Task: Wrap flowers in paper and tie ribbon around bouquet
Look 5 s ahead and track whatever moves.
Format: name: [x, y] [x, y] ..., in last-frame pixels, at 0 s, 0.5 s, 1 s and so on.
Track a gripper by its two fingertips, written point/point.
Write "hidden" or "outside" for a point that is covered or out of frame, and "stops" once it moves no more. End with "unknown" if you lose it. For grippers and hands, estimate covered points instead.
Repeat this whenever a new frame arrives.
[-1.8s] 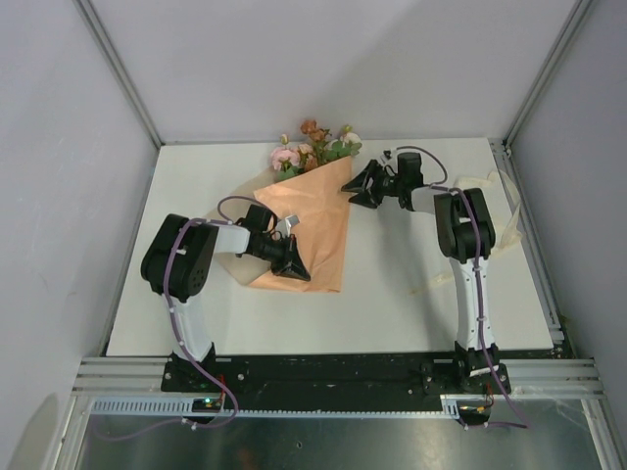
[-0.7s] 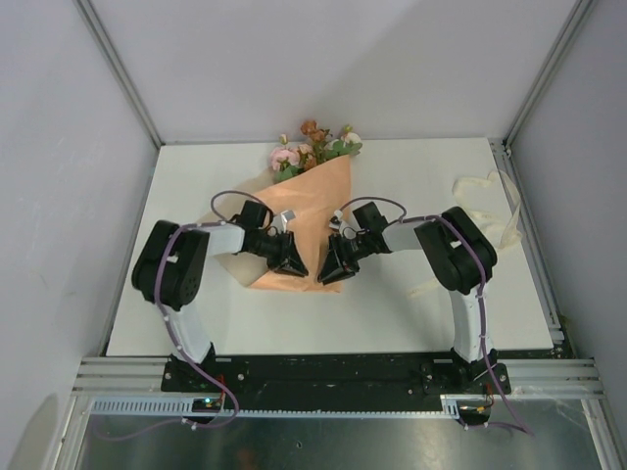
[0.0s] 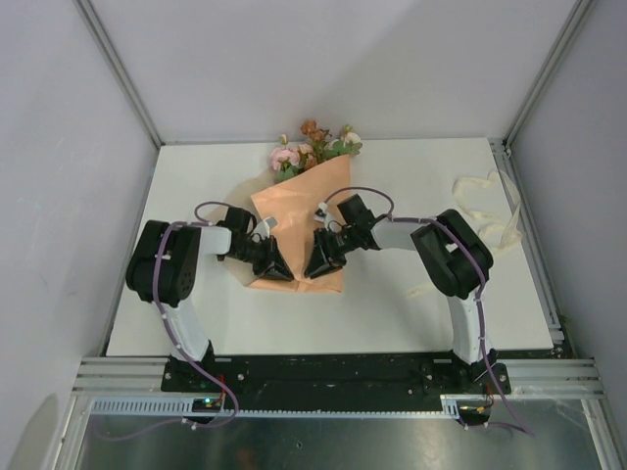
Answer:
peach wrapping paper: [290, 228] [290, 228] [290, 228] [290, 228] [293, 227] [310, 221] [315, 222] [318, 222] [323, 223] [327, 225] [329, 225]
robot's left gripper: [292, 279]/[292, 278] [289, 278]/[292, 276] [204, 266]/[216, 248] [224, 252]/[232, 235] [240, 231]/[247, 219] [292, 204]/[292, 204] [307, 206]/[307, 206] [301, 207]/[301, 207] [316, 208]/[316, 208] [328, 211]/[328, 211] [343, 218]/[343, 218]
robot's right gripper: [305, 276]/[310, 277] [291, 275]/[294, 276] [291, 276]/[294, 276] [292, 276]/[294, 276] [293, 277]/[294, 277] [293, 277]/[294, 277] [293, 277]/[295, 277] [298, 268]/[305, 271] [324, 250]/[329, 255] [343, 260]/[347, 263] [340, 266]/[344, 269]

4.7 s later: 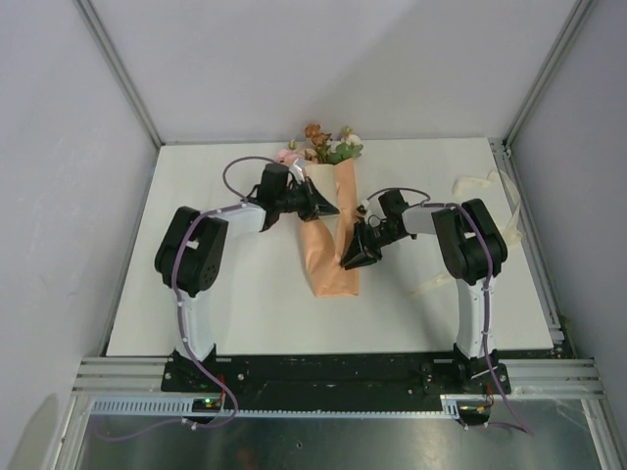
robot's left gripper: [339, 212]/[339, 212] [345, 219]/[349, 216] [344, 219]/[357, 209] [345, 220]/[357, 211] [345, 220]/[356, 211] [344, 224]/[355, 216] [356, 236]/[360, 239] [355, 273]/[355, 274] [347, 289]/[347, 289] [345, 293]/[345, 293] [327, 308]/[327, 310]
robot's right gripper: [341, 265]/[345, 268] [340, 266]/[344, 269] [361, 245]/[371, 254] [362, 214]/[370, 224] [356, 195]/[361, 200] [355, 195]/[355, 195] [357, 194]/[357, 194] [358, 195]/[358, 195] [358, 190]/[358, 190] [364, 191]/[364, 191] [357, 200]/[357, 200]

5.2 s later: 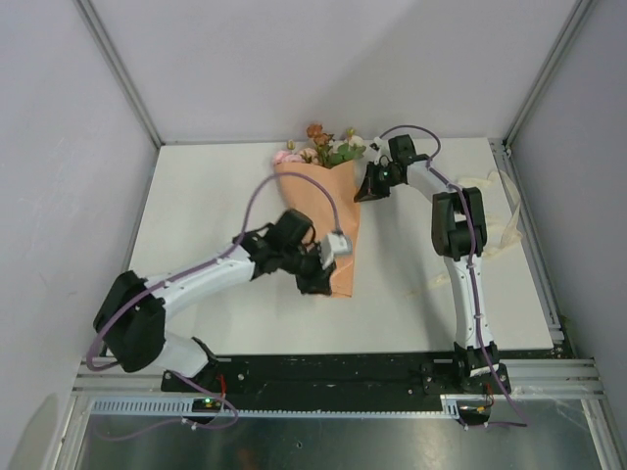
bunch of artificial flowers: [322, 164] [322, 164] [322, 164] [322, 164] [322, 164] [323, 164] [327, 165] [337, 166] stops
robot's left gripper: [330, 289]/[331, 293] [331, 272]/[331, 272] [331, 280]/[331, 280] [331, 279]/[331, 279] [318, 280]/[319, 279] [306, 262]/[307, 261] [297, 225]/[297, 224] [289, 210]/[290, 207] [303, 266]/[309, 260] [303, 266]/[310, 259] [313, 251]/[314, 250]
robot's right gripper: [356, 201]/[356, 201] [356, 201]/[356, 201] [352, 195]/[366, 200] [328, 249]/[333, 251] [330, 267]/[333, 267] [332, 269]/[334, 269] [333, 270]/[334, 270] stops

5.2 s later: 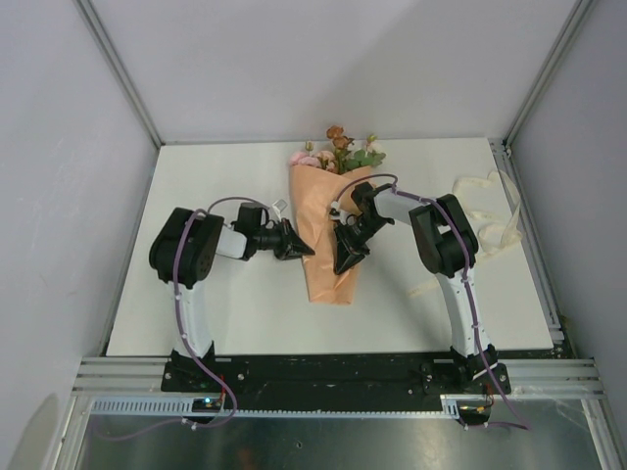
cream ribbon: [485, 224] [485, 224] [485, 224] [485, 224] [485, 224] [485, 224] [485, 224] [483, 226] [471, 235] [466, 238] [466, 238]
robot's left gripper: [313, 253]/[314, 253] [313, 271]/[313, 271] [316, 291]/[316, 291] [281, 264]/[296, 262] [259, 200]/[279, 211] [326, 266]/[327, 266] [333, 272]/[333, 272] stops
robot's right gripper: [337, 273]/[338, 273] [337, 274]/[338, 274] [337, 273]/[338, 274] [334, 272]/[341, 273] [338, 251]/[348, 250] [348, 248]/[357, 249] [410, 271]/[423, 260] [433, 290]/[441, 273] [392, 319]/[396, 303] [369, 254]/[382, 259] [355, 237]/[364, 245]

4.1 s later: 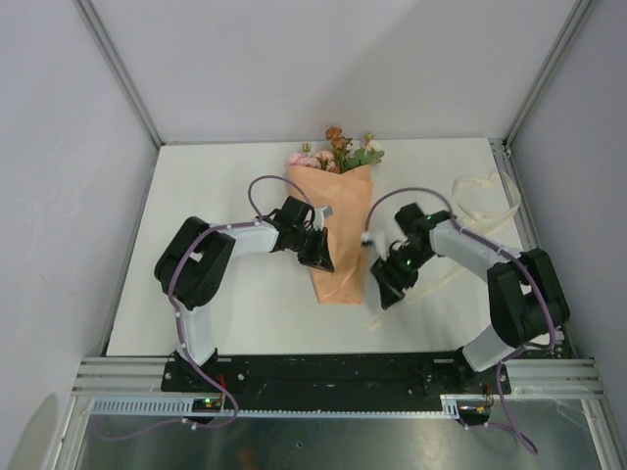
robot's left gripper: [333, 269]/[333, 269] [333, 269]/[333, 269] [333, 270]/[333, 270] [356, 268]/[365, 285] [377, 301]/[380, 323] [381, 310]/[381, 316] [367, 312]/[367, 314] [368, 302]/[369, 321] [375, 310]/[375, 310] [361, 305]/[364, 320] [369, 295]/[375, 309]
robot's right gripper: [383, 307]/[391, 295] [365, 250]/[378, 257] [356, 239]/[360, 243] [360, 242]/[360, 242] stops

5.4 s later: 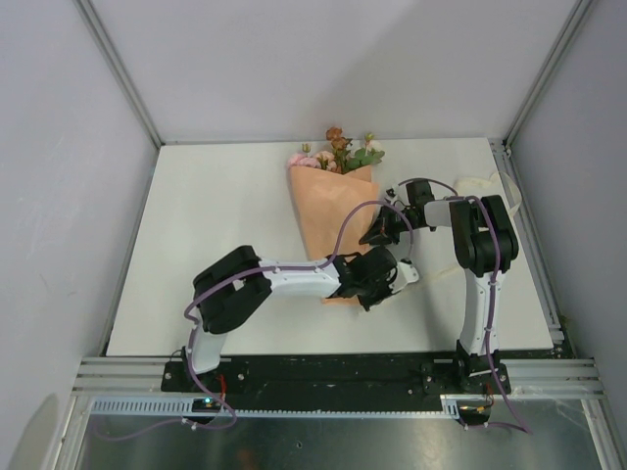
peach wrapping paper: [336, 229] [336, 229] [336, 229] [337, 232] [337, 236] [337, 240] [335, 243] [331, 244] stops
bunch of artificial flowers: [337, 168] [337, 168] [337, 168] [336, 172] [335, 175] [335, 178] [333, 180] [331, 181] [329, 181] [329, 181] hidden
cream ribbon: [466, 238] [466, 238] [449, 249] [438, 251] [405, 245] [365, 237] [335, 232] [324, 231] [325, 228] [364, 213] [377, 216]
robot's left gripper: [378, 301]/[379, 303] [376, 306]/[376, 306] [341, 324]/[341, 324] [315, 312]/[315, 312] [280, 267]/[280, 267] [221, 260]/[221, 260] [177, 236]/[177, 236] [147, 226]/[147, 226] [177, 204]/[177, 204] [338, 161]/[338, 161] [395, 194]/[395, 194]
robot's right gripper: [360, 243]/[360, 243] [361, 243]/[361, 243] [361, 242]/[361, 242] [363, 241]/[363, 241] [363, 243]/[363, 243] [366, 247]/[366, 247] [360, 254]/[360, 254] [357, 255]/[357, 255] [353, 255]/[353, 255] stops

